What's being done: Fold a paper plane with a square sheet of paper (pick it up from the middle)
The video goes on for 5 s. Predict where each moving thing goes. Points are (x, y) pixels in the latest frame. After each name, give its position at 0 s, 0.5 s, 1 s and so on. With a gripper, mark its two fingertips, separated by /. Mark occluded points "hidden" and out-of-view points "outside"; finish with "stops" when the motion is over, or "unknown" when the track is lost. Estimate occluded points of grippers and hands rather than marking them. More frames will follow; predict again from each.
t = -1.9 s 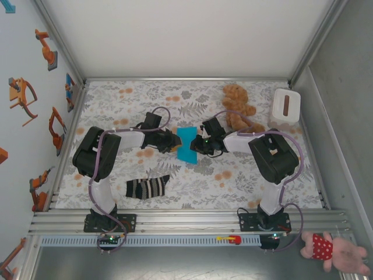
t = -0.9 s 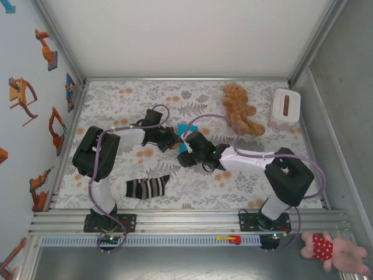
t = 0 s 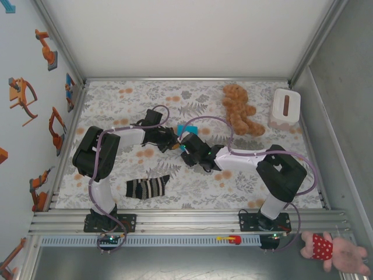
blue sheet of paper: (188, 143) (188, 143) (184, 148) (180, 153) stops
robot's left gripper: (181, 145)/(182, 145) (179, 146)/(182, 143) (167, 138)/(171, 134) (177, 143)/(179, 141) (178, 144)/(180, 143) (178, 145)/(180, 143) (176, 142)/(179, 141) (175, 145)/(177, 144) stops
robot's right gripper: (185, 155)/(191, 151) (185, 155)/(185, 155) (177, 162)/(177, 162) (176, 165)/(176, 165) (180, 160)/(181, 160) stops

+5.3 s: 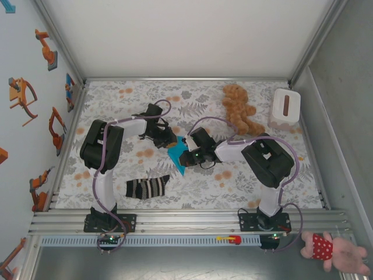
robot's left gripper: (176, 145)/(177, 144) (165, 143)/(170, 140) (172, 156)/(174, 155) (175, 158)/(176, 157) (175, 160)/(176, 160) (174, 159)/(176, 158) (173, 144)/(175, 143) stops

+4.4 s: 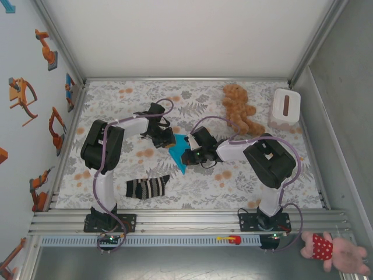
robot's left gripper: (173, 146)/(175, 145) (174, 146)/(175, 145) (173, 144)/(176, 142) (176, 153)/(177, 152) (176, 158)/(178, 157) (175, 159)/(176, 158) (175, 158)/(176, 158) (177, 156)/(177, 155) stops
robot's right gripper: (182, 161)/(182, 161) (182, 161)/(182, 161) (182, 161)/(182, 161) (181, 161)/(181, 161) (181, 161)/(181, 161) (181, 161)/(181, 161) (185, 154)/(190, 154) (183, 157)/(183, 157) (179, 160)/(179, 160) (180, 162)/(180, 162) (184, 166)/(184, 166)

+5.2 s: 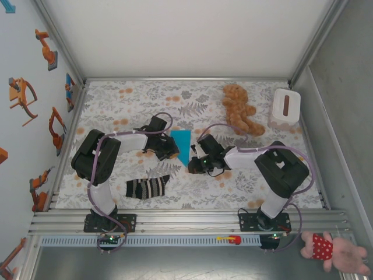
robot's left gripper: (177, 155)/(178, 154) (177, 154)/(178, 154) (178, 153)/(179, 152) (180, 150)/(181, 150) (179, 152)/(180, 152) (165, 144)/(166, 143) (160, 143)/(165, 140) (166, 151)/(171, 146) (170, 150)/(174, 147) (170, 151)/(174, 147) (173, 149)/(176, 145)
robot's right gripper: (188, 170)/(188, 170) (181, 159)/(181, 159) (183, 162)/(183, 162) (183, 162)/(183, 162) (183, 162)/(183, 162) (183, 161)/(183, 161) (180, 149)/(182, 149) (181, 153)/(184, 154) (184, 154)/(187, 155) stops

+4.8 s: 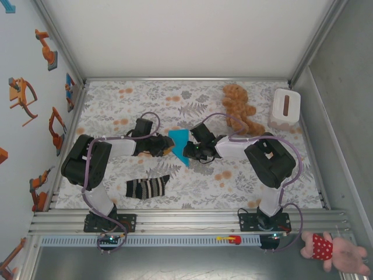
robot's left gripper: (172, 149)/(175, 146) (173, 149)/(177, 146) (174, 148)/(176, 146) (175, 145)/(176, 145) (176, 143)/(176, 142) (176, 142)/(177, 142) (175, 143)/(177, 142) (175, 140)/(175, 140) (175, 139)/(176, 139) (175, 139)/(176, 139) (169, 137)/(173, 133)

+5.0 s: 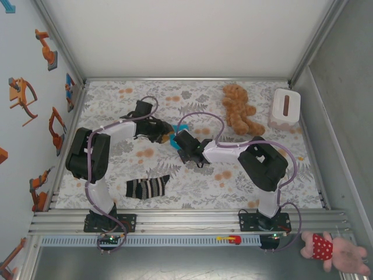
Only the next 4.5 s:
robot's left gripper: (170, 137)/(174, 133) (154, 138)/(160, 131) (161, 146)/(167, 139) (172, 150)/(177, 145) (175, 146)/(179, 141) (176, 147)/(181, 143) stops

